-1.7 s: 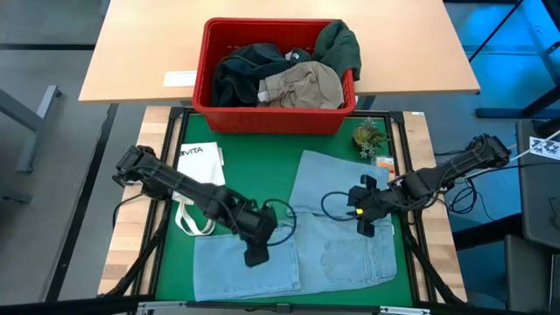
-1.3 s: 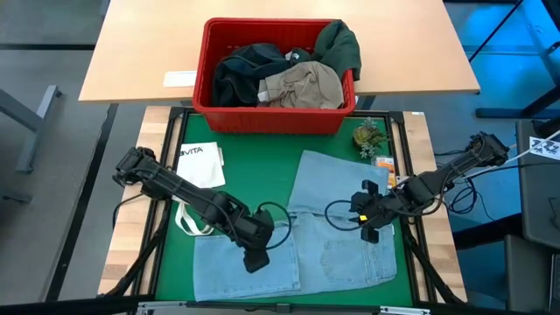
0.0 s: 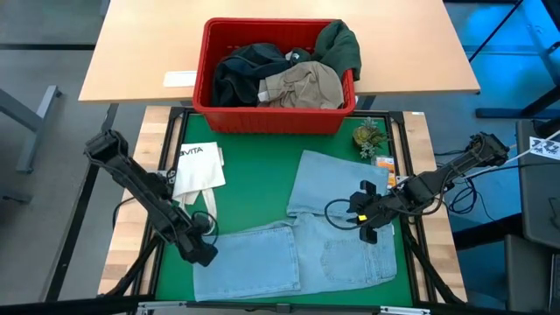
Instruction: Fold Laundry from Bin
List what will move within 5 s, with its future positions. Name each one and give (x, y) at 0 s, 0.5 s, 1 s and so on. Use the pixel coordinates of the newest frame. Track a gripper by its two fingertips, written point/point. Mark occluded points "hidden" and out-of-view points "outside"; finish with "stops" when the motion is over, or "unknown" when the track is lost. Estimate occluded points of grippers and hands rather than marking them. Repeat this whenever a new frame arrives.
light blue jeans: (310, 238) (310, 238) (310, 238) (313, 242) (320, 239) (329, 232) (335, 229) stops
left gripper: (200, 260)/(209, 253) (194, 259)/(203, 254) (198, 258)/(201, 256) (210, 267)/(213, 264) (235, 267)/(237, 264) (280, 239)/(282, 236) (312, 224)/(312, 222) (331, 216)/(331, 214) (333, 209)/(333, 207) stops
right gripper: (347, 220)/(347, 210) (347, 220)/(347, 210) (347, 220)/(347, 210) (347, 220)/(347, 210) (347, 220)/(347, 210) (345, 220)/(345, 210) (344, 227)/(344, 216) (342, 234)/(341, 224) (340, 231)/(339, 220) (341, 227)/(341, 216) (342, 226)/(343, 215)

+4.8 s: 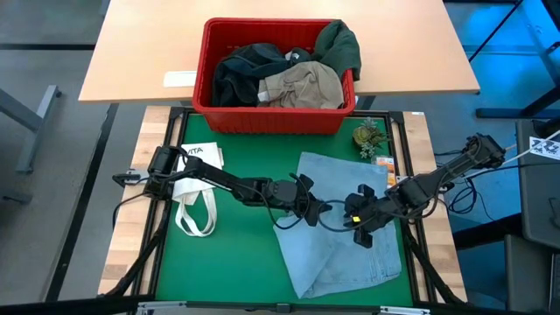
light blue jeans: (339, 227) (339, 227) (339, 227) (339, 227) (342, 225) (345, 224) (346, 224) (347, 224) (347, 224) (340, 222) (321, 215)
left gripper: (333, 209)/(333, 207) (333, 209)/(333, 207) (333, 209)/(333, 207) (333, 211)/(333, 207) (333, 213)/(331, 205) (333, 215)/(331, 206) (330, 221)/(329, 212) (325, 232)/(323, 222) (317, 240)/(316, 229) (301, 235)/(301, 225) (283, 215)/(283, 207)
right gripper: (343, 226)/(344, 215) (340, 226)/(341, 215) (337, 226)/(338, 214) (339, 225)/(339, 221) (361, 224)/(361, 221) (377, 230)/(377, 226) (383, 234)/(383, 229) (375, 234)/(374, 228) (363, 244)/(362, 234) (359, 262)/(357, 254) (355, 271)/(350, 262)

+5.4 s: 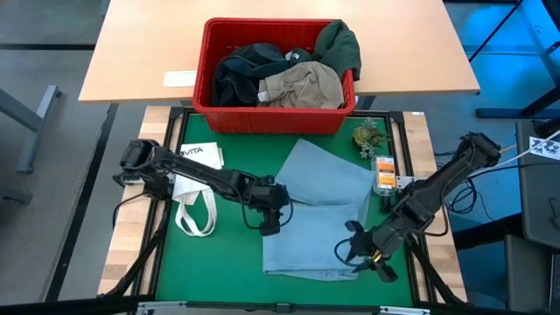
left gripper: (280, 214)/(280, 205) (287, 221)/(287, 212) (283, 245)/(283, 234) (279, 258)/(279, 247) (277, 265)/(277, 254) (270, 269)/(273, 260) (270, 263)/(272, 259) (272, 256)/(274, 254) (277, 248)/(278, 246) (280, 238)/(281, 236) (279, 217)/(280, 215)
right gripper: (353, 271)/(345, 262) (347, 227)/(344, 214) (362, 243)/(361, 230) (360, 271)/(355, 261) (357, 271)/(352, 261) (356, 270)/(353, 264) (356, 275)/(354, 272) (356, 273)/(354, 271) (355, 266)/(354, 264) (354, 257)/(353, 254) (350, 238)/(350, 236)

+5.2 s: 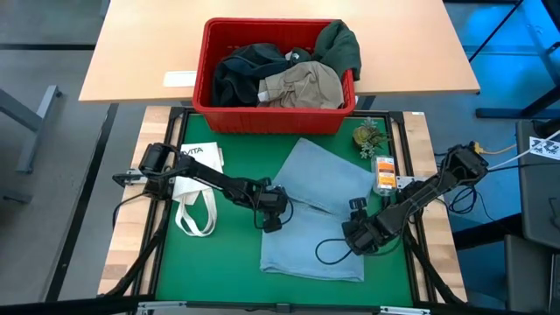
left gripper: (279, 209)/(280, 207) (277, 211)/(278, 207) (273, 245)/(275, 236) (265, 261)/(268, 251) (262, 269)/(266, 259) (263, 272)/(267, 262) (265, 268)/(267, 264) stops
right gripper: (348, 231)/(348, 228) (347, 237)/(346, 233) (353, 267)/(351, 258) (350, 276)/(346, 267) (348, 280)/(345, 271) (348, 280)/(345, 271) (348, 282)/(345, 275) (345, 283)/(341, 275) (341, 283)/(336, 273) stops

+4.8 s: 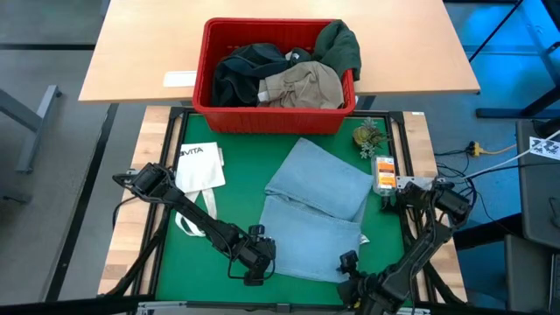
light blue jeans: (314, 214) (314, 214) (314, 213) (314, 213) (314, 213) (313, 215) (312, 235) (316, 234) (321, 220) (323, 204) (324, 188)
left gripper: (265, 268)/(267, 264) (265, 268)/(267, 264) (264, 269)/(267, 264) (263, 271)/(266, 263) (262, 271)/(265, 265) (261, 271)/(263, 268) (261, 288)/(263, 285) (269, 275)/(271, 272) (285, 241)/(286, 238) (295, 204)/(296, 201) (302, 167)/(302, 164)
right gripper: (341, 281)/(337, 270) (341, 278)/(338, 269) (340, 274)/(338, 270) (340, 272)/(338, 270) (339, 272)/(338, 270) (339, 275)/(338, 273) (343, 300)/(341, 297) (357, 287)/(355, 284) (356, 259)/(355, 256) (355, 229)/(355, 226) (358, 199)/(358, 195)

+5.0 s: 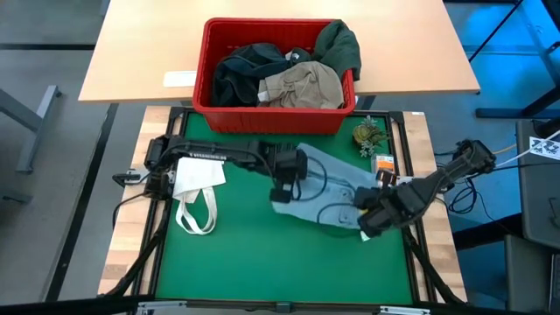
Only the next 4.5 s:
light blue jeans: (324, 188) (323, 182) (323, 178) (323, 178) (323, 179) (323, 179) (323, 179) (322, 186) (318, 202) (318, 224)
left gripper: (302, 167)/(302, 164) (304, 154)/(304, 151) (306, 143)/(306, 140) (307, 146)/(307, 140) (309, 148)/(309, 140) (310, 158)/(310, 148) (309, 174)/(309, 166) (302, 192)/(302, 185) (294, 211)/(295, 204) (297, 231)/(299, 224)
right gripper: (358, 199)/(358, 195) (353, 184)/(353, 180) (349, 172)/(349, 168) (349, 175)/(349, 169) (348, 178)/(349, 170) (348, 179)/(349, 170) (346, 183)/(347, 174) (341, 195)/(342, 187) (339, 213)/(340, 205) (344, 235)/(344, 227)

